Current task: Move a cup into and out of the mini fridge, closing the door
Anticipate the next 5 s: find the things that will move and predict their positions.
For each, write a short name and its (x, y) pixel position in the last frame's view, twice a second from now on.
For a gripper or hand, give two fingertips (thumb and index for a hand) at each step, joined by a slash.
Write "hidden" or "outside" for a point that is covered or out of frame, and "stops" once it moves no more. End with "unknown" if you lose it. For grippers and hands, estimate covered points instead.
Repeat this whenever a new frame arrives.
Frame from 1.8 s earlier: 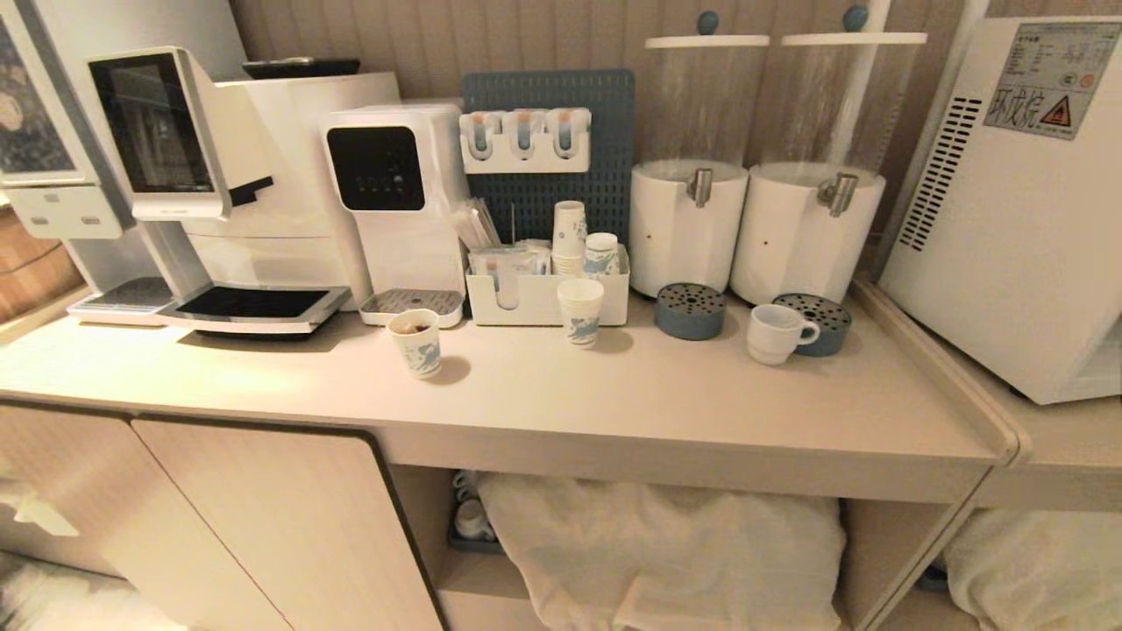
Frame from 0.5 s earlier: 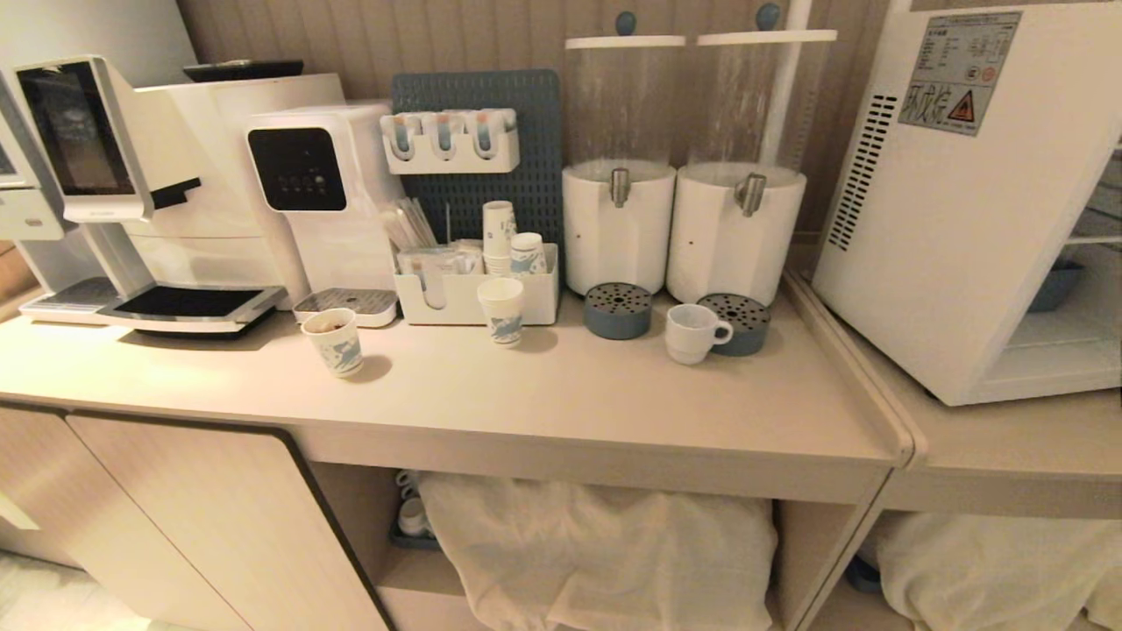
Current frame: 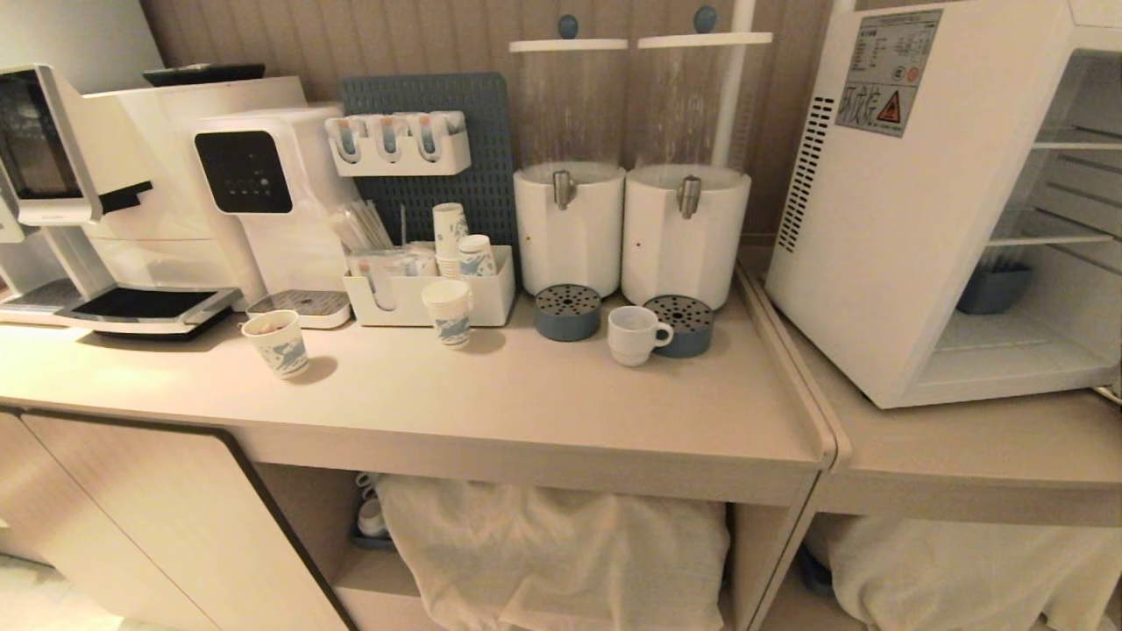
mini fridge glass door: hidden (1101, 382) (1080, 359) (1064, 348) (1041, 310) (1036, 310) (1014, 310) (989, 310) (978, 310) (978, 310) (964, 310)
robot's right gripper: outside outside outside outside outside outside outside outside outside outside (1071, 342)/(1072, 340)

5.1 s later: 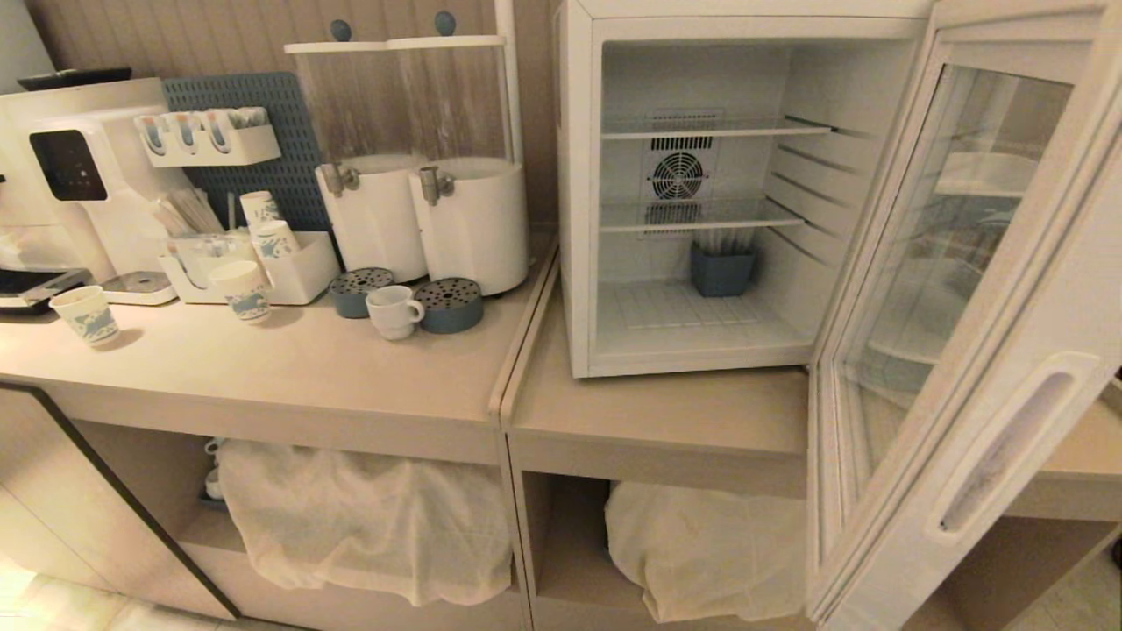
mini fridge glass door: (959, 310) (910, 291) (784, 233) (757, 211) (754, 199) stops
robot's right gripper: (1054, 338)/(1054, 337) (969, 277)/(969, 276) (821, 207)/(822, 208) (756, 207)/(758, 207) (753, 235)/(755, 235) (991, 203)/(994, 204) outside outside outside outside outside

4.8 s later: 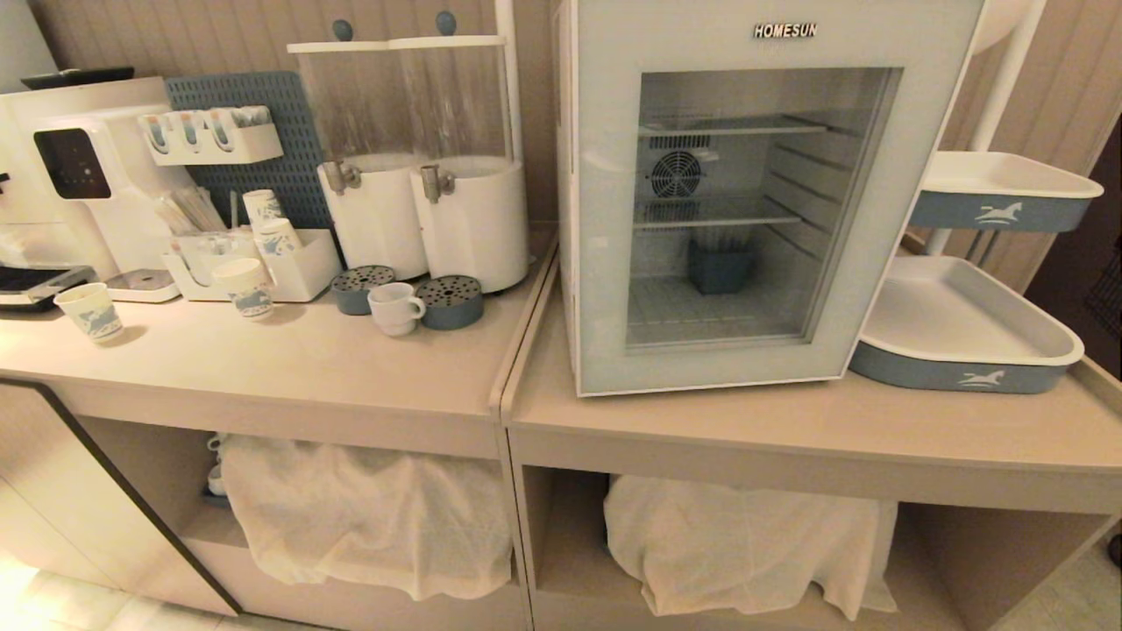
mini fridge glass door: (752, 198) (753, 198) (754, 198) (754, 198) (756, 198) (812, 197) (880, 197) (945, 199) (1001, 204) (1033, 220) (1061, 238)

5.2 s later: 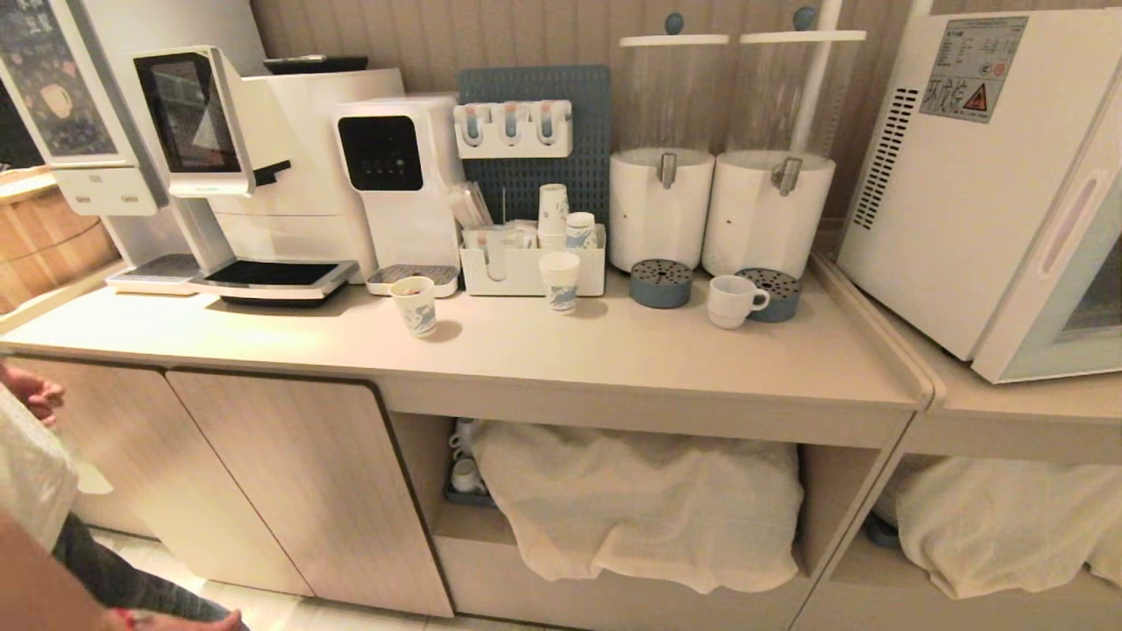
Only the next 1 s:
mini fridge glass door: (1071, 245) (1093, 298) (1100, 324)
hand on the right: (238, 613)/(224, 629) outside (401, 542)/(389, 564)

